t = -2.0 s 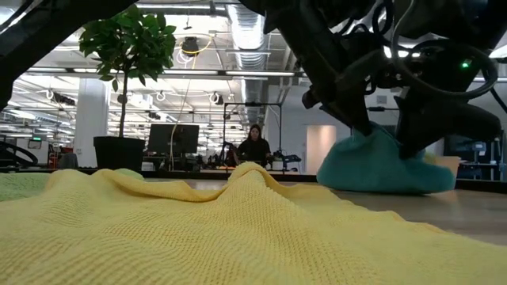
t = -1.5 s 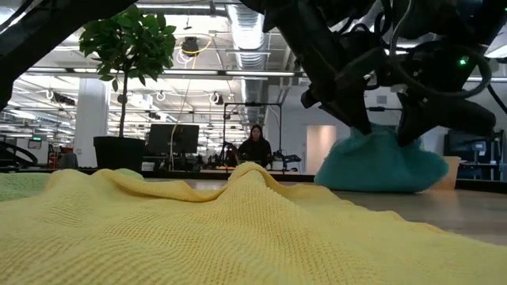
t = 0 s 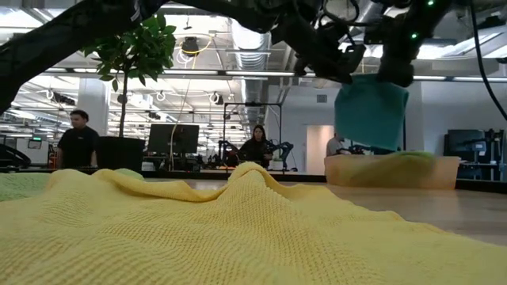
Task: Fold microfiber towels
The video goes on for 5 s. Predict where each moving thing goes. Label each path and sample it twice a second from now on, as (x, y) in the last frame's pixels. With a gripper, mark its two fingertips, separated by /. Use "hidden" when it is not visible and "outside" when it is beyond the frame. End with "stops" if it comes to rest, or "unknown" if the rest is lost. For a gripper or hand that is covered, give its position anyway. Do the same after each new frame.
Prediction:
teal microfiber towel: (371, 112) (370, 126) (369, 139) (371, 146) (375, 148) stops
robot's left gripper: (347, 84)/(347, 84) (340, 97)/(340, 97) (343, 128)/(343, 128) (348, 136)/(348, 136) (339, 143)/(346, 142) (336, 144)/(348, 144) (327, 131)/(338, 132) (287, 112)/(296, 117) (238, 98)/(247, 103) (175, 119)/(174, 131) (135, 122)/(136, 123)
robot's right gripper: (382, 79)/(382, 79) (371, 89)/(371, 89) (376, 120)/(376, 120) (384, 132)/(384, 131) (389, 136)/(389, 134) (392, 137)/(388, 128) (378, 106)/(379, 99) (378, 47)/(378, 48) (386, 23)/(378, 29) (393, 41)/(380, 47) (372, 56)/(355, 64)

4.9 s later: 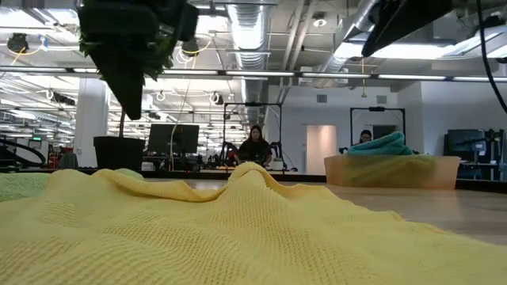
yellow microfiber towel: (231, 230) (231, 230) (231, 230) (232, 230) (239, 226) (250, 221) (253, 219) (250, 217) (246, 214) stops
robot's left gripper: (135, 116)/(136, 120) (134, 133)/(133, 130) (141, 130)/(141, 124) (142, 130)/(142, 124) (152, 135)/(157, 128) (195, 142)/(190, 129) (204, 176)/(194, 169) (199, 186)/(187, 180) (168, 201)/(156, 195) (142, 189)/(129, 187) (138, 181)/(129, 178)
robot's right gripper: (378, 46)/(362, 55) (354, 139)/(334, 139) (331, 199)/(310, 193) (319, 203)/(311, 201) (326, 164)/(325, 164) (334, 136)/(333, 136) (339, 131)/(338, 131) (338, 135)/(337, 135) (339, 136)/(338, 136) (348, 141)/(347, 141) (353, 143)/(351, 143)

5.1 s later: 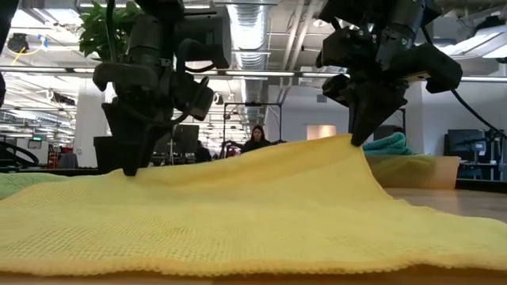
yellow microfiber towel: (249, 212) (249, 211) (250, 210) (251, 207) (253, 193) (254, 186) (255, 185) (250, 193) (245, 201) (242, 206) (242, 206)
robot's left gripper: (137, 181)/(128, 177) (140, 181)/(133, 177) (141, 180)/(137, 179) (149, 179)/(149, 179) (165, 160)/(165, 160) (143, 151)/(143, 151) (121, 141)/(121, 141) (66, 184)/(66, 184) (67, 184)/(63, 183) (54, 174)/(35, 164) (142, 164)/(143, 163)
robot's right gripper: (355, 144)/(353, 144) (355, 144)/(354, 144) (355, 144)/(353, 144) (348, 145)/(347, 145) (353, 141)/(352, 141) (384, 138)/(382, 138) (406, 134)/(403, 134) (441, 124)/(436, 125) (447, 120)/(423, 123) (488, 135)/(417, 139) (474, 135)/(407, 138)

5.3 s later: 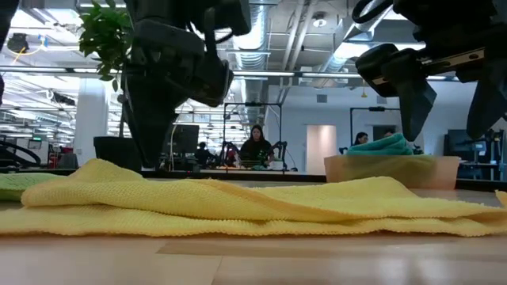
yellow microfiber towel: (242, 206) (241, 206) (233, 200) (218, 186) (257, 176) (349, 190) (418, 178) (417, 179) (419, 177) (436, 163) (438, 158)
robot's left gripper: (146, 170)/(148, 164) (123, 183)/(123, 176) (113, 177)/(112, 175) (181, 121)/(181, 120) (282, 124)/(282, 124) (354, 147)/(354, 147) (442, 109)/(442, 109) (442, 107)/(442, 106) (447, 102)/(447, 102) (463, 76)/(463, 76) (468, 67)/(468, 67)
robot's right gripper: (474, 133)/(407, 136) (474, 134)/(406, 136) (478, 138)/(411, 140) (492, 151)/(424, 151) (476, 162)/(425, 154) (480, 96)/(429, 97) outside/(451, 89) outside/(464, 99) outside/(488, 167) outside/(465, 196) (470, 208)/(438, 198)

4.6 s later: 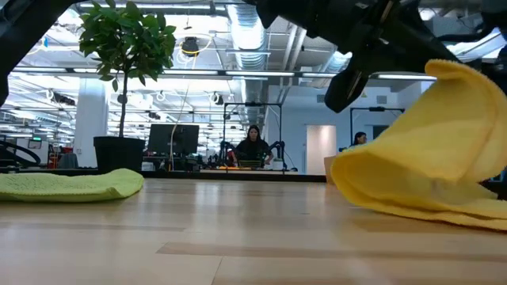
yellow microfiber towel: (439, 161) (437, 157) (437, 157) (447, 158) (455, 148) (465, 160) (467, 160) (471, 176) (474, 176) (475, 179) (472, 184)
robot's left gripper: (468, 67)/(468, 67) (471, 65)/(471, 65) (471, 66)/(471, 66) (460, 68)/(460, 68) (492, 40)/(492, 40) outside outside outside outside outside outside
robot's right gripper: (505, 210)/(462, 201) (464, 206)/(435, 195) (476, 166)/(440, 162) outside/(466, 103) outside/(466, 101) outside/(470, 119) outside/(474, 122) outside/(472, 124) outside/(476, 125) outside/(478, 130) outside/(477, 119)

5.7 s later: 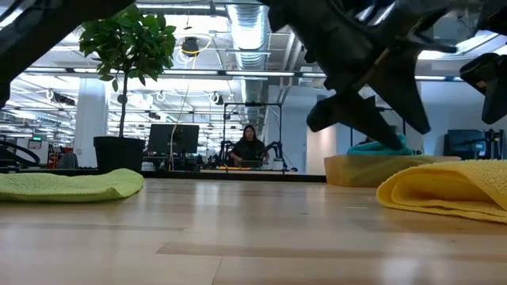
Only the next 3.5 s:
yellow microfiber towel: (467, 190) (467, 190) (469, 191) (467, 191) (462, 188) (457, 185) stops
robot's left gripper: (406, 149)/(432, 134) (416, 202)/(443, 187) (424, 207)/(453, 194) (434, 203)/(435, 202) (419, 173)/(419, 173) (422, 167)/(422, 167) (426, 168)/(426, 168) (425, 156)/(425, 156)
robot's right gripper: outside/(487, 120) outside/(487, 120) outside/(487, 120) (504, 114)/(465, 120) (466, 125)/(436, 130) (460, 143)/(433, 151) (458, 157)/(426, 162) (479, 173)/(444, 178)

